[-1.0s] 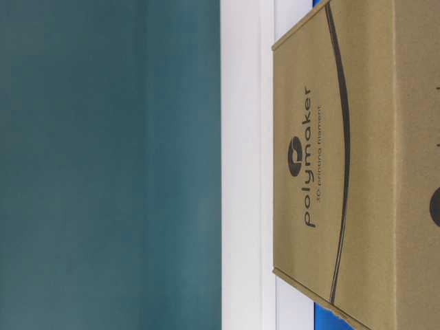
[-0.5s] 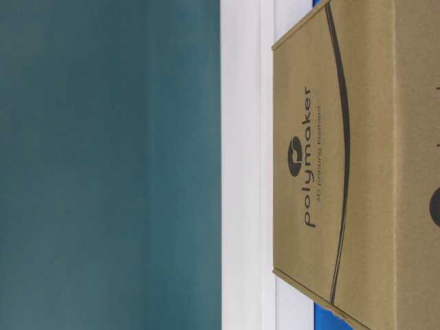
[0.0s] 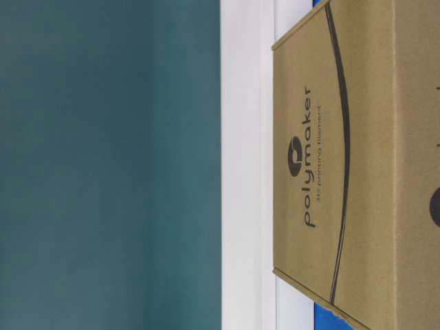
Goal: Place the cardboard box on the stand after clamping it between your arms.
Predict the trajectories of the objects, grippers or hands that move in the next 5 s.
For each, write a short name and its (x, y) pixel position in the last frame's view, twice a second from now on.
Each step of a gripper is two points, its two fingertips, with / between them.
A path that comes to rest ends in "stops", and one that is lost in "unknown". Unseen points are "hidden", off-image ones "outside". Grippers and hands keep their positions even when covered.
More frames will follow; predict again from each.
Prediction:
cardboard box: (368, 164) (368, 164) (368, 164) (368, 164) (368, 163) (321, 163) (265, 164) (233, 164) (219, 158) stops
left gripper: outside outside outside (340, 307)/(357, 323) (346, 297)/(356, 310) (283, 298)/(291, 311) (209, 301)/(216, 315) (185, 296)/(193, 308) (178, 280)/(187, 293) (205, 280)/(211, 287) (203, 271)/(208, 276)
right gripper: outside outside outside outside (338, 29)/(347, 17) (291, 31)/(300, 19) (236, 33)/(244, 21) (210, 35)/(218, 23) (219, 38)/(227, 26) (221, 36)/(229, 21) (221, 43)/(228, 35)

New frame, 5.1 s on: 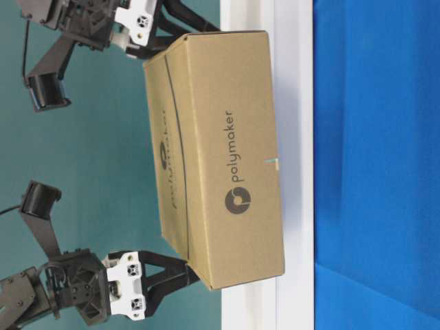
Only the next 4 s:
cardboard box: (218, 157) (214, 160) (205, 164) (212, 164) (214, 169) (216, 163) (215, 164) (218, 166) (219, 177)
left gripper: (202, 270)/(207, 274) (193, 265)/(197, 269) (182, 260)/(185, 264) (191, 258)/(194, 262) (193, 257)/(196, 262) (192, 252)/(195, 257) (193, 256)/(195, 262) (190, 264)/(193, 270) (167, 284)/(170, 288)
right gripper: (221, 45)/(228, 37) (220, 55)/(225, 47) (217, 68)/(221, 61) (220, 69)/(225, 62) (225, 76)/(229, 71) (224, 73)/(228, 68) (221, 70)/(225, 66) (216, 56)/(220, 54) (193, 36)/(198, 32)

